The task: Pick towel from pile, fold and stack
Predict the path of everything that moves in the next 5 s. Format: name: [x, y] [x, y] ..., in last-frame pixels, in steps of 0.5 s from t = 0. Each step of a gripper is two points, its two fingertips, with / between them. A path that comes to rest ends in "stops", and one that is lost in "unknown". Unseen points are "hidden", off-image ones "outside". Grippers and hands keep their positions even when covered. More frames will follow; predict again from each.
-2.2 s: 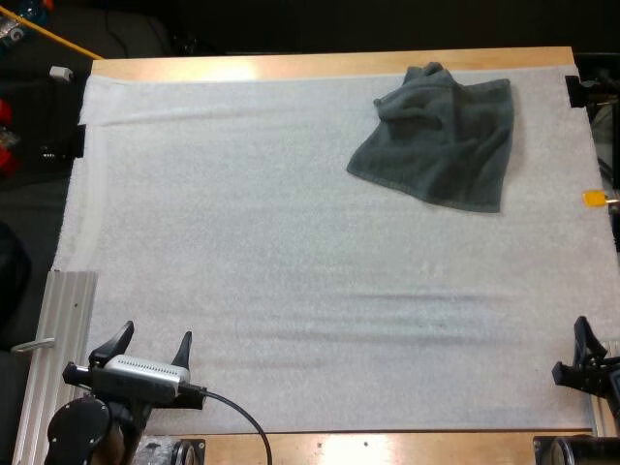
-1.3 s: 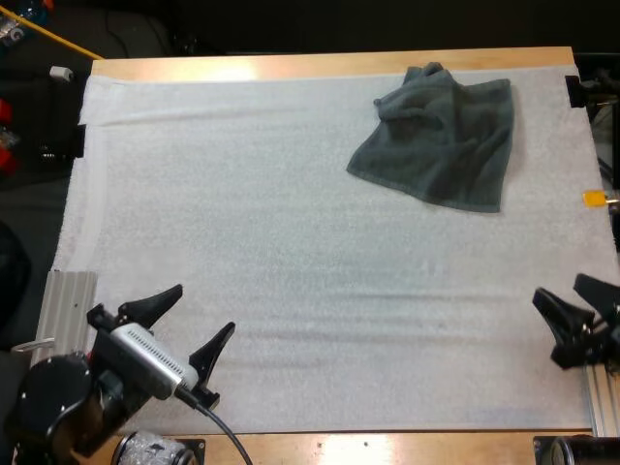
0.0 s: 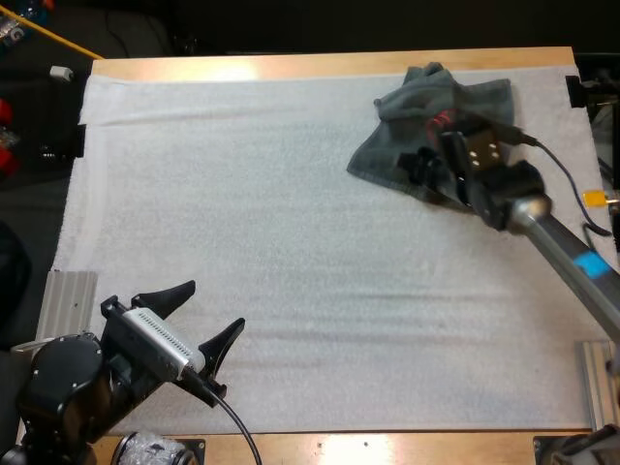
dark gray towel: [442, 147] [441, 147] [441, 145] [451, 142] [432, 226] [398, 324] [380, 341] [372, 304] [364, 268] [362, 261] [362, 261]
robot's left gripper: [195, 293]/[239, 322] [197, 302]/[240, 330] [203, 304]/[244, 334] [203, 304]/[244, 334] [210, 309]/[249, 340] [211, 310]/[249, 340] [215, 312]/[252, 344] [215, 313]/[252, 344] [215, 333]/[251, 362] [213, 350]/[249, 376] [213, 352]/[249, 378]
robot's right gripper: [418, 162]/[455, 162] [414, 178]/[448, 177] [436, 172]/[437, 172] [457, 124]/[458, 124] [442, 179]/[442, 179] [393, 309]/[393, 308] [353, 242]/[354, 242] [336, 225]/[379, 200] [418, 258]/[463, 230] [465, 303]/[514, 278] [465, 338]/[510, 321]

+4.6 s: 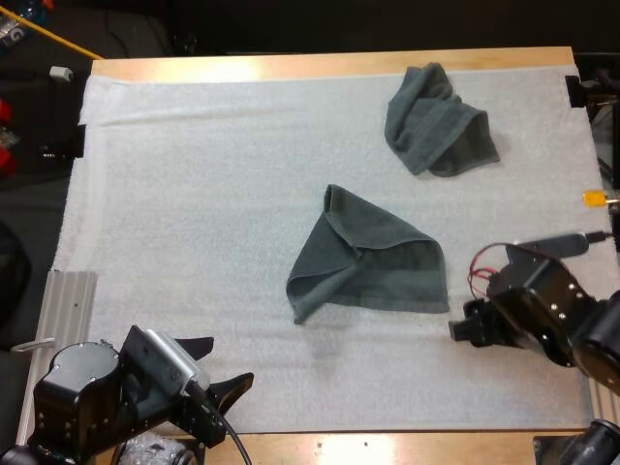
dark gray towel: [362, 261] [362, 261] [362, 261] [362, 261] [362, 261] [362, 261] [362, 264] [364, 273] [366, 280] stops
robot's left gripper: [213, 350]/[249, 376] [212, 355]/[249, 381] [212, 358]/[248, 383] [212, 358]/[248, 383] [212, 358]/[248, 383] [212, 358]/[248, 383] [212, 358]/[248, 383] [223, 361]/[258, 381] [253, 325]/[286, 338] [280, 313]/[311, 316] [297, 321]/[324, 320]
robot's right gripper: [471, 314]/[520, 290] [456, 338]/[501, 323] [455, 306]/[496, 308] [435, 303]/[468, 308] [425, 296]/[450, 303] [437, 301]/[454, 306] [445, 305]/[447, 305] [445, 339]/[447, 339] [449, 338]/[451, 338] stops

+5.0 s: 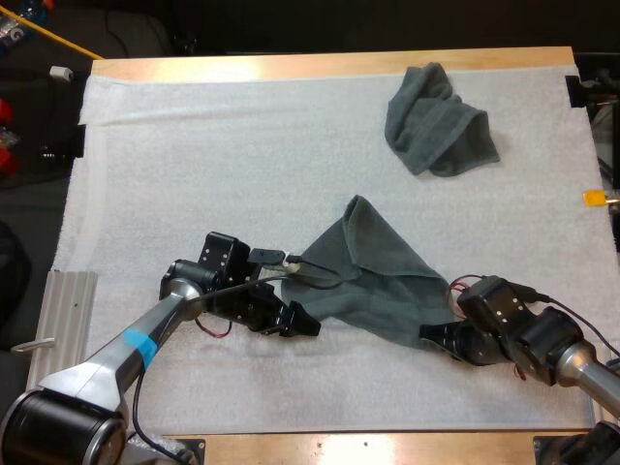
dark gray towel: [367, 282] [367, 283] [350, 290] [355, 308] [362, 333] [356, 356] [340, 320] [339, 310] [338, 300] stops
robot's left gripper: [297, 321]/[324, 320] [308, 326]/[310, 326] [297, 315]/[298, 316] [279, 312]/[281, 313] [264, 348]/[266, 349] [255, 340]/[257, 341] [285, 278]/[286, 278] [266, 248]/[268, 248] [277, 228]/[279, 228] [273, 215]/[294, 210] [269, 225]/[290, 223]
robot's right gripper: [451, 341]/[453, 341] [450, 342]/[452, 342] [429, 304]/[431, 303] [461, 279]/[463, 278] [476, 314]/[478, 313] [478, 333]/[480, 332] [408, 261]/[410, 261] [415, 242]/[417, 242] [427, 225]/[429, 225] [409, 205]/[449, 209] [425, 239]/[467, 235]

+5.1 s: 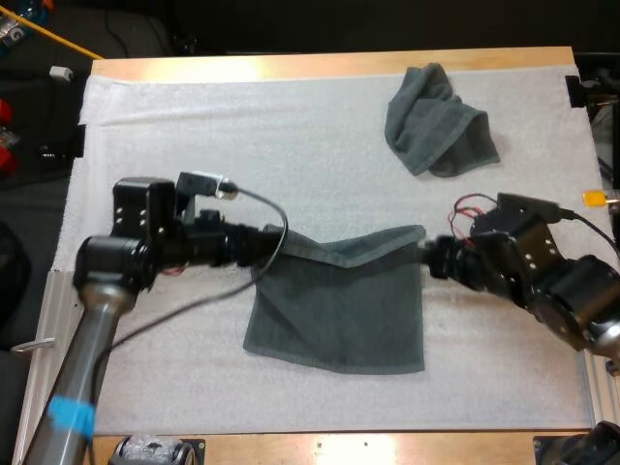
dark gray towel: [336, 301] [336, 301] [336, 301] [336, 301] [336, 301] [336, 296] [336, 288] stops
robot's left gripper: [262, 233]/[284, 233] [221, 279]/[251, 284] [204, 321]/[236, 325] [204, 327]/[236, 330] [204, 332]/[236, 335] [203, 335]/[235, 338] [203, 332]/[236, 335] [204, 325]/[236, 329] stops
robot's right gripper: [427, 253]/[469, 245] [423, 278]/[430, 275] [397, 283]/[397, 283] [364, 277]/[364, 277] [350, 274]/[350, 274] [330, 246]/[330, 246] [330, 183]/[330, 183] [371, 204]/[385, 197] [429, 254]/[466, 234] [481, 316]/[520, 301] [450, 369]/[481, 360]

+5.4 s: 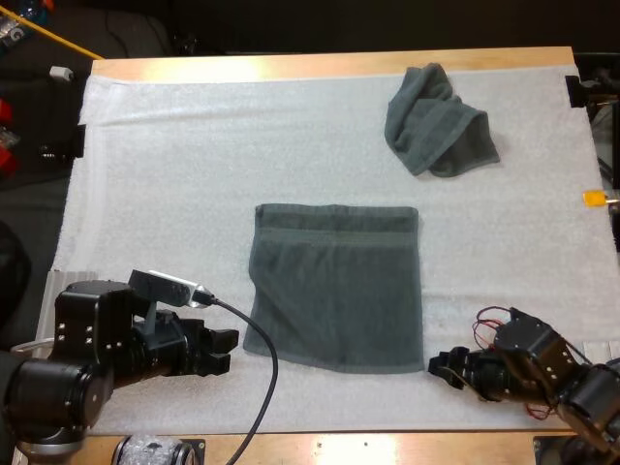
dark gray towel: [336, 288] [336, 288] [336, 288] [336, 288] [337, 288] [338, 288] [339, 288] [339, 288] [339, 288] [340, 294] [341, 319]
robot's left gripper: [204, 326]/[236, 330] [204, 326]/[236, 330] [204, 326]/[236, 330] [204, 326]/[236, 330] [208, 327]/[240, 329] [228, 336]/[257, 333] [242, 334]/[269, 328] [252, 342]/[277, 333] [259, 342]/[283, 333] [269, 343]/[270, 342] [273, 363]/[274, 363]
robot's right gripper: [433, 366]/[460, 365] [421, 361]/[447, 363] [405, 354]/[431, 359] [405, 353]/[422, 357] [415, 355]/[417, 355] [424, 356]/[426, 356] [425, 357]/[427, 357] [425, 357]/[427, 357] [425, 357]/[427, 357] [420, 361]/[423, 361] [427, 361]/[431, 361]

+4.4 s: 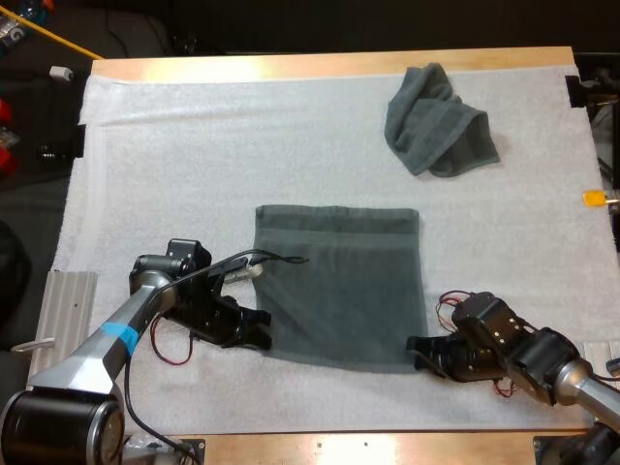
dark gray towel: [340, 289] [341, 314] [342, 331] [341, 315] [340, 301] [340, 295] stops
robot's left gripper: [270, 338]/[271, 337] [268, 355]/[269, 355] [269, 381]/[270, 381] [302, 338]/[303, 338] [280, 292]/[280, 291] [277, 282]/[278, 282] [279, 271]/[279, 271] [274, 260]/[296, 249] [258, 251]/[284, 246] [228, 287]/[258, 288] [210, 354]/[243, 360]
robot's right gripper: [422, 359]/[425, 359] [423, 355]/[426, 355] [422, 392]/[426, 391] [411, 331]/[414, 331] [414, 311]/[417, 312] [415, 278]/[418, 280] [415, 262]/[418, 263] [388, 236]/[414, 246] [409, 257]/[444, 252] [442, 291]/[480, 281] [468, 327]/[508, 317]

